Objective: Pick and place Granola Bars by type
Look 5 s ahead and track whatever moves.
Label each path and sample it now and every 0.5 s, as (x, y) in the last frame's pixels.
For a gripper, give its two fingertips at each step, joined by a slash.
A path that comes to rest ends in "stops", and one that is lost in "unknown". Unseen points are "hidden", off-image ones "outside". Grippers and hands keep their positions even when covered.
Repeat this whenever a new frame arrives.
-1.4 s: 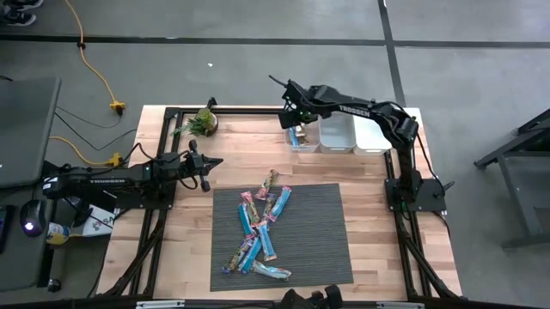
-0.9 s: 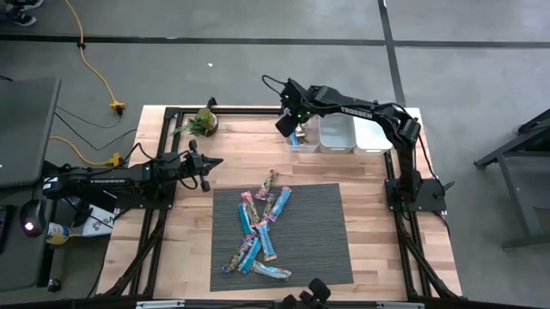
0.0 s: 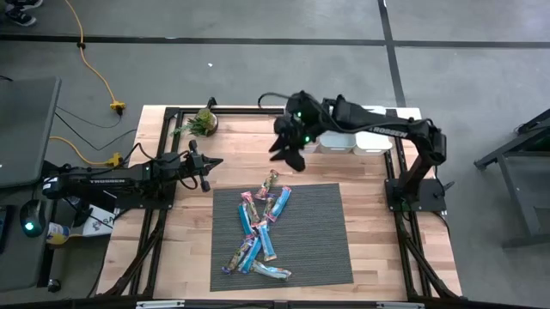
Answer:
robot's right gripper: (270, 161)/(269, 154) (269, 215)/(266, 206) (282, 265)/(276, 253) (295, 304)/(289, 289) outside/(260, 297) (241, 307)/(238, 294) (228, 303)/(226, 291) (258, 285)/(258, 275) (275, 285)/(274, 275) (276, 277)/(276, 267) (275, 281)/(274, 270)

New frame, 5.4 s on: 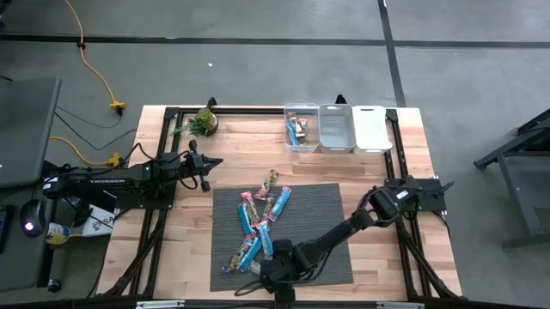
light blue and silver granola bar: (269, 271) (268, 271) (266, 272) (249, 287) (241, 293) (278, 275) (275, 271) (237, 211) (222, 130) (273, 100) hidden
robot's right gripper: (275, 279)/(275, 265) (274, 274)/(275, 263) (275, 276)/(275, 270) (257, 299)/(257, 293) (256, 302)/(248, 299) (297, 290)/(287, 290) (291, 283)/(281, 282) (253, 230)/(245, 228) (228, 148)/(227, 143) (276, 106)/(280, 103) (296, 113)/(300, 111)

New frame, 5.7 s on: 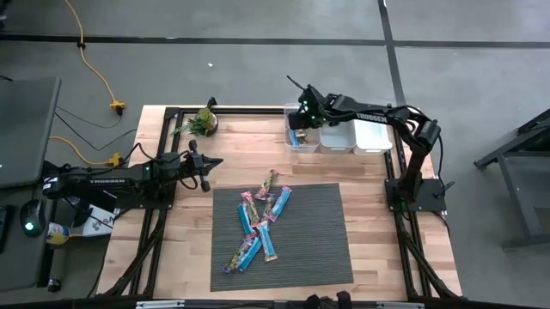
robot's right gripper: (301, 123)/(305, 123) (300, 131)/(307, 130) (292, 123)/(300, 121) (284, 123)/(289, 121) (278, 153)/(278, 143) (275, 139)/(282, 135) (262, 160)/(264, 152) (250, 162)/(250, 152) (261, 173)/(257, 165) (274, 182)/(268, 177) (264, 181)/(259, 175)

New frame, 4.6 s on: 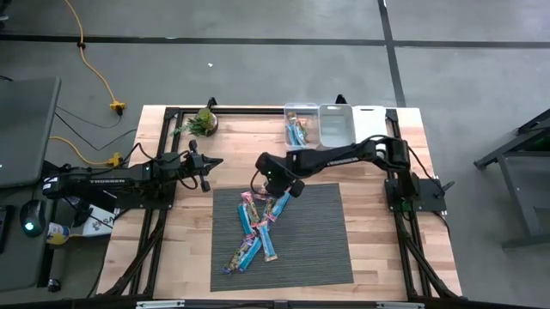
robot's right gripper: (274, 181)/(267, 176) (265, 181)/(260, 175) (271, 181)/(265, 173) (271, 185)/(263, 177) (271, 188)/(264, 179) (271, 184)/(265, 175) (274, 187)/(269, 179) (265, 192)/(259, 184) (268, 188)/(262, 180) (256, 180)/(251, 172) (258, 183)/(252, 175)

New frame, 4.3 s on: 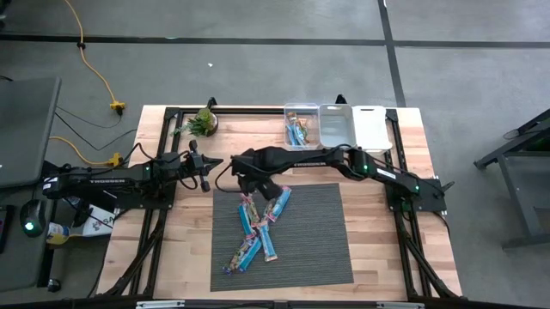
blue granola bar with pink ends: hidden hidden hidden (266, 178) (266, 175) (267, 173) (266, 166) (260, 149) (247, 124) (252, 95) (307, 80)
robot's right gripper: (259, 183)/(254, 174) (257, 182)/(251, 173) (257, 185)/(252, 177) (258, 186)/(253, 177) (261, 184)/(257, 175) (260, 181)/(259, 177) (262, 172)/(262, 168) (251, 163)/(251, 159) (229, 146)/(229, 142) (241, 89)/(243, 84) (308, 48)/(312, 46)

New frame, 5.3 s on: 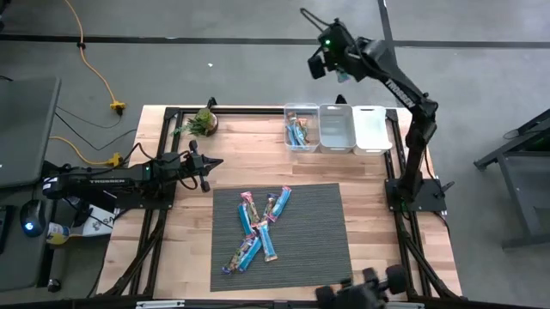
blue granola bar with pink ends: (340, 70) (335, 102) (330, 125) (327, 132) (332, 127) (329, 127) (327, 128) (327, 128) hidden hidden (327, 128)
robot's right gripper: (332, 57)/(336, 55) (331, 94)/(335, 92) (324, 125)/(328, 124) (321, 126)/(324, 126) (325, 119)/(328, 118) (325, 119)/(334, 117) (299, 112)/(306, 105) (280, 125)/(285, 111) (267, 149)/(266, 135) (284, 177)/(280, 165) (285, 197)/(278, 188)

